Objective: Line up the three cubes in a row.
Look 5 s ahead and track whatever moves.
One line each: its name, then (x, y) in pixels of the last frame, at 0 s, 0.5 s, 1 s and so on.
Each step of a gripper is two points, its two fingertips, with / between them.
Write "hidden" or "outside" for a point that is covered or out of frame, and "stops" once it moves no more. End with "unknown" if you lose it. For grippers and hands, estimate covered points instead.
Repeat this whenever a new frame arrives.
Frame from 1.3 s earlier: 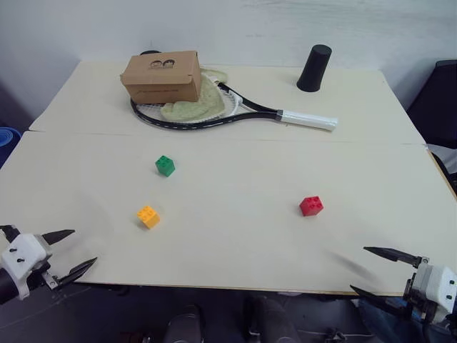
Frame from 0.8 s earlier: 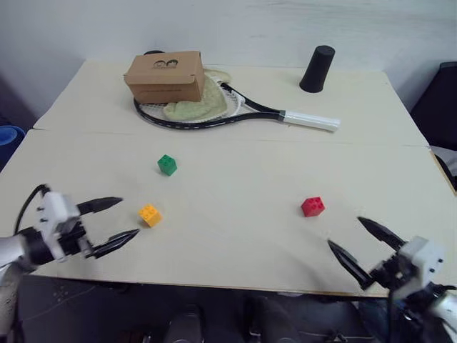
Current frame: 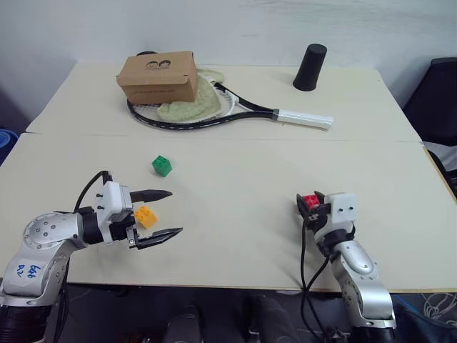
red toy brick: (309, 204) (264, 219) (250, 228) (251, 232) stops
green toy brick: (164, 166) (164, 166) (164, 166) (164, 166) (164, 166) (164, 165) (164, 163) (180, 180) (209, 220) (212, 230) (213, 233)
left gripper: (173, 194)/(184, 229) (161, 196)/(174, 229) (146, 196)/(162, 227) (71, 226)/(98, 245) (77, 188)/(106, 201) (137, 152)/(158, 163) (165, 153)/(178, 162) (188, 173)/(194, 185) (223, 215)/(222, 231) (227, 221)/(227, 242) (207, 214)/(209, 240)
right gripper: (315, 191)/(297, 194) (253, 210)/(250, 224) (237, 210)/(238, 234) (265, 198)/(263, 231) (287, 182)/(278, 217) (292, 177)/(278, 212) (297, 180)/(281, 215) (305, 186)/(289, 221) (310, 201)/(298, 238) (307, 198)/(295, 237) (301, 194)/(290, 234)

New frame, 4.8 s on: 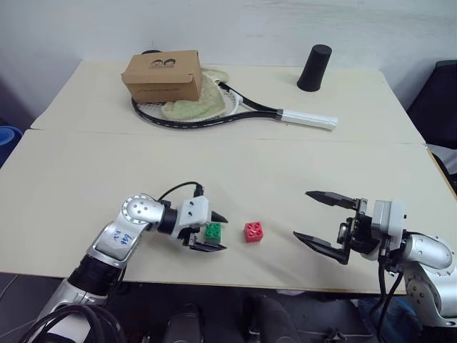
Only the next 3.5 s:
yellow toy brick: hidden hidden (148, 216) (149, 215) (158, 216) (174, 230) stops
left gripper: (228, 222)/(228, 247) (147, 215)/(160, 238) (83, 214)/(107, 234) (142, 205)/(160, 224) (154, 212)/(162, 226) (173, 220)/(173, 240) (172, 221)/(171, 241) (143, 214)/(144, 243)
right gripper: (305, 193)/(293, 232) (291, 194)/(283, 237) (278, 196)/(274, 241) (278, 203)/(276, 247) (285, 213)/(284, 257) (294, 224)/(294, 269) (296, 227)/(295, 271) (308, 222)/(307, 266)

